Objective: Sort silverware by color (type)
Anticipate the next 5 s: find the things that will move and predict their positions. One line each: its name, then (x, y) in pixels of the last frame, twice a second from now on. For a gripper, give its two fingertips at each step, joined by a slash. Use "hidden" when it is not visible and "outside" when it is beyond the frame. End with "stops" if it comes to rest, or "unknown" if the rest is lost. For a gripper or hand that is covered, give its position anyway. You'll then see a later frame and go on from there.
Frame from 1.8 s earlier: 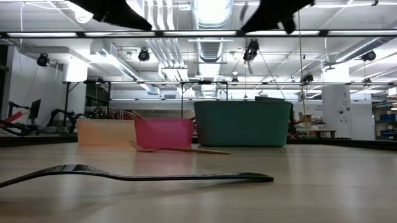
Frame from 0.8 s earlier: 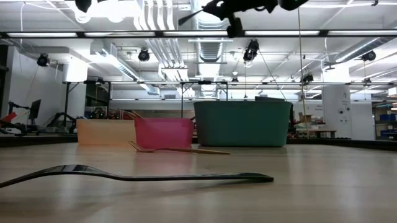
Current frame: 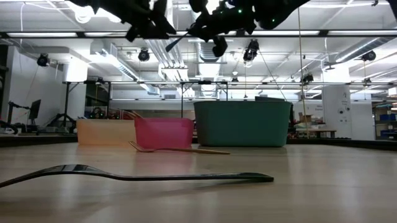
silver fork: (184, 37) (179, 28) (174, 20) (168, 13) (171, 16) (177, 18) (178, 21) (179, 27) (181, 37) (184, 53) (184, 61)
robot's left gripper: (169, 35)/(175, 31) (177, 42)/(178, 41) (173, 29)/(173, 29) (153, 17)/(153, 17) (165, 22)/(165, 22) (171, 22)/(171, 22) (172, 24)/(172, 24) (171, 34)/(172, 28) (165, 47)/(170, 37) (163, 49)/(168, 40) (185, 52)/(191, 45)
robot's right gripper: (189, 32)/(189, 32) (188, 31)/(188, 31) (185, 24)/(187, 28) (197, 7)/(196, 18) (195, 1)/(194, 13) (193, 9)/(193, 15) (193, 15)/(193, 15) (194, 24)/(194, 24) (195, 33)/(195, 33) (200, 48)/(200, 48) (201, 57)/(201, 57)

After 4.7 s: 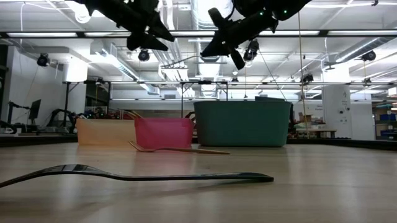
silver fork: (185, 59) (184, 63) (184, 63) (185, 63) (172, 67) (139, 75) (136, 77) (121, 87) (108, 109) (105, 118) (103, 127)
robot's left gripper: (167, 48)/(172, 40) (189, 57)/(194, 52) (190, 65)/(192, 64) (192, 61)/(192, 61) (175, 68)/(175, 68) (147, 77)/(147, 77) (145, 78)/(145, 78) (127, 90)/(127, 90) (117, 115)/(117, 115) (114, 122)/(114, 122) (124, 96)/(125, 95)
robot's right gripper: (202, 55)/(202, 55) (201, 57)/(201, 58) (201, 62)/(201, 62) (200, 60)/(201, 61) (202, 56)/(208, 64) (216, 19)/(216, 29) outside/(218, 1) (229, 31)/(229, 33) (228, 35)/(228, 37) (228, 35)/(228, 37) (227, 28)/(228, 30)

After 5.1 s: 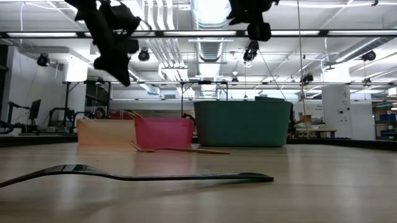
gold fork: (179, 149) (179, 149) (179, 149) (179, 149) (180, 149) (181, 149) (181, 149) (190, 84) (201, 37) (208, 23) (198, 35)
robot's left gripper: (127, 87)/(128, 87) (153, 47)/(154, 45) (155, 32)/(156, 30) (150, 34)/(151, 32) (146, 36)/(147, 35) (149, 31)/(151, 30) outside outside outside (183, 17)/(186, 11) (207, 19)/(211, 12)
robot's right gripper: (229, 22)/(230, 24) (270, 37)/(270, 40) (204, 91)/(205, 92) (184, 133)/(188, 136) (182, 159)/(186, 160) (178, 157)/(182, 158) (180, 181)/(181, 181) (176, 96)/(176, 96) (202, 33)/(202, 33) (203, 19)/(203, 19) (202, 25)/(202, 25)

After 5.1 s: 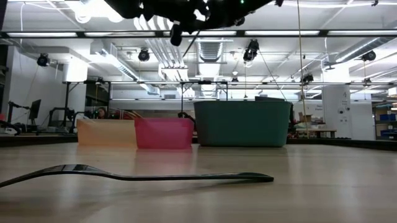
gold fork: (196, 37) (181, 45) (174, 68) (175, 84) (174, 81) (172, 77) (169, 73) (165, 68) (145, 89) (149, 100) (153, 110)
robot's left gripper: (209, 21)/(213, 14) (198, 7)/(202, 4) (146, 17)/(149, 15) (149, 67)/(150, 63) (161, 76)/(163, 73) (161, 67)/(164, 66) (169, 80)/(170, 80) (165, 70)/(166, 70) (145, 93)/(145, 93) (154, 105)/(155, 105) (157, 115)/(158, 115)
robot's right gripper: (202, 27)/(202, 27) (191, 36)/(191, 36) (181, 62)/(182, 62) (183, 76)/(183, 76) (180, 69)/(180, 70) (180, 68)/(180, 69) (179, 68)/(179, 68) (184, 57)/(189, 66) (207, 52)/(212, 61) (216, 54)/(221, 62) (217, 56)/(223, 64)

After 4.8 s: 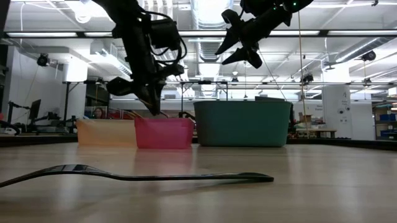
gold fork: (153, 109) (153, 111) (153, 115) (156, 125) stops
robot's left gripper: (155, 113)/(156, 113) (155, 115)/(156, 115) (151, 116)/(152, 116) (147, 109)/(152, 108) (146, 99)/(153, 98) (145, 62)/(151, 57) (149, 39)/(152, 30) (150, 40)/(153, 31) (150, 40)/(152, 31) (156, 31)/(160, 23) outside
robot's right gripper: (217, 55)/(222, 63) (219, 57)/(224, 65) (219, 58)/(224, 65) (220, 59)/(225, 66) (220, 58)/(227, 66) (209, 23)/(215, 34) outside outside outside outside (311, 62)/(311, 63)

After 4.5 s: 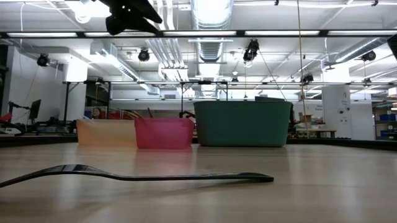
dark gray fork: hidden hidden hidden (198, 22) (193, 21) (192, 25) (189, 23) (195, 22) (201, 26) (208, 40) (203, 53)
robot's left gripper: (156, 31)/(160, 23) outside outside (180, 13)/(185, 7) (194, 28)/(199, 26) (191, 28)/(191, 28) (181, 24)/(181, 24) (192, 23)/(192, 23) (193, 24)/(193, 24) (180, 37)/(185, 34) (197, 48)/(203, 45)
robot's right gripper: outside (311, 62)/(311, 63) (207, 21)/(207, 21) (200, 16)/(200, 16) (197, 18)/(197, 18) (198, 26)/(199, 29) (213, 21)/(212, 31) (212, 10)/(210, 19) (212, 19)/(212, 19) (216, 37)/(216, 37) (215, 50)/(215, 50)

